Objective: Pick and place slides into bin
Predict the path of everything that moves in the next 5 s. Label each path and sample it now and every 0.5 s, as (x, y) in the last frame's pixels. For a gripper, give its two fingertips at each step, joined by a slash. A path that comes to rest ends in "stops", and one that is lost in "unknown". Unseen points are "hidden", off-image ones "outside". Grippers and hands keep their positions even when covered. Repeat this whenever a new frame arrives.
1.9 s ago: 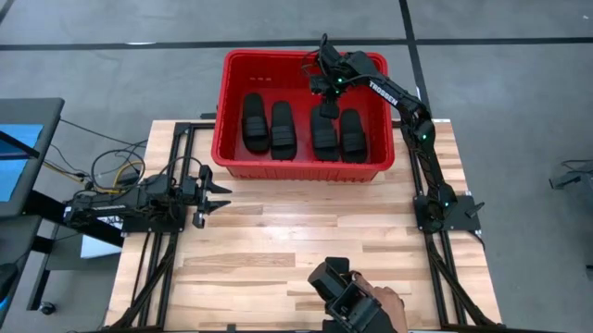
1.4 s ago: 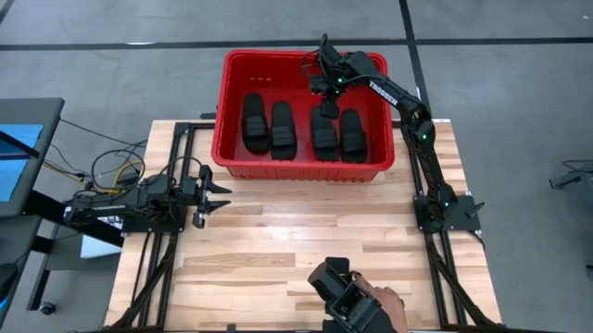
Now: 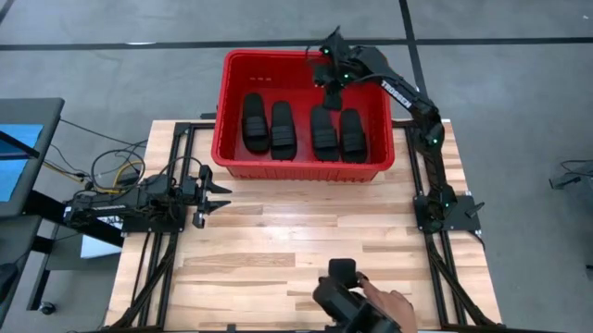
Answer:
robot's right gripper: (323, 91)/(324, 84) (319, 64)/(320, 60) (319, 52)/(319, 52) (324, 82)/(324, 82) (346, 154)/(346, 154) (351, 199)/(351, 199) (364, 209)/(364, 209) (363, 200)/(363, 200) (361, 206)/(361, 206) (362, 210)/(362, 210) (362, 210)/(362, 210)

